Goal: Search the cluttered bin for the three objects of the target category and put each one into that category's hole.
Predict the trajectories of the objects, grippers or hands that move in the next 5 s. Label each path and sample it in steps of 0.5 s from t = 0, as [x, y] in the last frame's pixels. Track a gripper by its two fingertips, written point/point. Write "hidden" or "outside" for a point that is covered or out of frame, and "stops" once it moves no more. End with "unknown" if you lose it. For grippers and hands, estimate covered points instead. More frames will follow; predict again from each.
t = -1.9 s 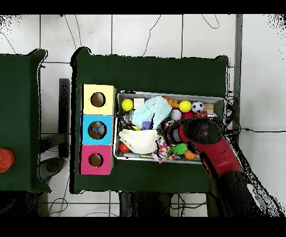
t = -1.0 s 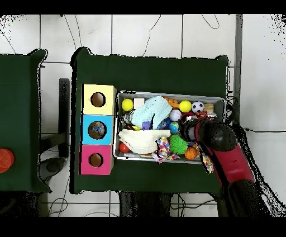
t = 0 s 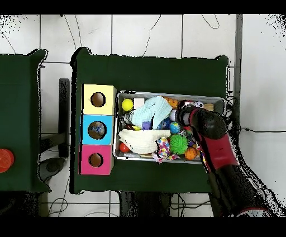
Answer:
gripper: [181, 109]/[181, 109] [174, 105]/[174, 105] [170, 109]/[170, 109] [166, 112]/[166, 112] [160, 115]/[160, 116] [155, 116]/[156, 124] [165, 120]/[166, 128] [175, 120]/[176, 129] [181, 121]/[181, 129] [183, 117]/[183, 126] [181, 114]/[182, 122]

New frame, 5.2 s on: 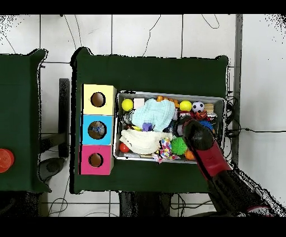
light blue cloth: [154, 115] [153, 115] [151, 114] [150, 114] [149, 114] [148, 114] [148, 115] [148, 115] [148, 115] [147, 116] [140, 120]
cream cloth: [143, 141] [143, 141] [143, 141] [142, 141] [141, 141] [140, 142] [138, 142] stops
purple toy: [147, 127] [147, 127] [146, 127] [145, 127] [144, 128] [141, 128] [139, 129] [138, 129] [138, 129] [136, 130] [135, 130]
gripper: [180, 113]/[180, 121] [175, 114]/[176, 121] [169, 115]/[169, 122] [163, 115]/[163, 123] [161, 115]/[161, 122] [152, 118]/[152, 125] [143, 128]/[143, 128] [141, 130]/[141, 130] [142, 130]/[142, 130] [140, 130]/[140, 130] [133, 134]/[133, 134]

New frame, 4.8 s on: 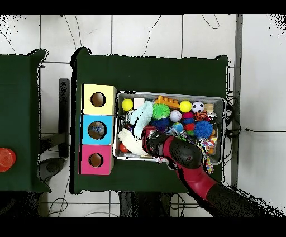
light blue cloth: [142, 118] [134, 123] [122, 132] [117, 137] [114, 145] [123, 163] [139, 170] [142, 151] [145, 146] [147, 146] [147, 146]
gripper: [135, 133]/[135, 133] [127, 135]/[127, 135] [111, 140]/[111, 140] [105, 145]/[105, 145] [101, 151]/[101, 151] [119, 179]/[119, 179] [140, 181]/[140, 181] [149, 161]/[149, 161] [156, 144]/[156, 144] [168, 144]/[168, 144] [183, 139]/[183, 139]

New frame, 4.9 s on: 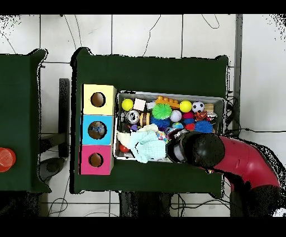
gripper: [180, 142]/[180, 142] [186, 133]/[186, 133] [181, 128]/[181, 128] [185, 129]/[185, 129] [192, 127]/[192, 127] [188, 124]/[188, 124] [185, 124]/[185, 124] [180, 125]/[180, 125] [170, 122]/[170, 122] [166, 123]/[166, 123] [174, 132]/[174, 132]

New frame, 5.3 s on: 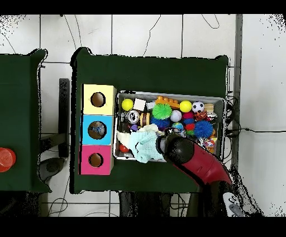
gripper: [174, 138]/[174, 138] [173, 141]/[173, 141] [174, 143]/[174, 143] [178, 142]/[178, 142] [185, 138]/[185, 138] [182, 134]/[182, 134] [181, 130]/[181, 130] [181, 124]/[181, 124] [187, 117]/[187, 117] [187, 113]/[187, 113] [178, 114]/[178, 114]

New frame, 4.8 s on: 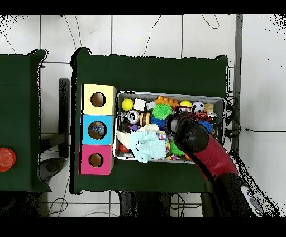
gripper: [181, 113]/[181, 113] [176, 118]/[176, 118] [175, 123]/[175, 123] [172, 126]/[172, 126] [169, 129]/[169, 129] [175, 131]/[175, 131] [183, 135]/[183, 135] [196, 136]/[196, 144] [198, 146]/[198, 154] [195, 161]/[194, 169] [191, 172]/[190, 180]

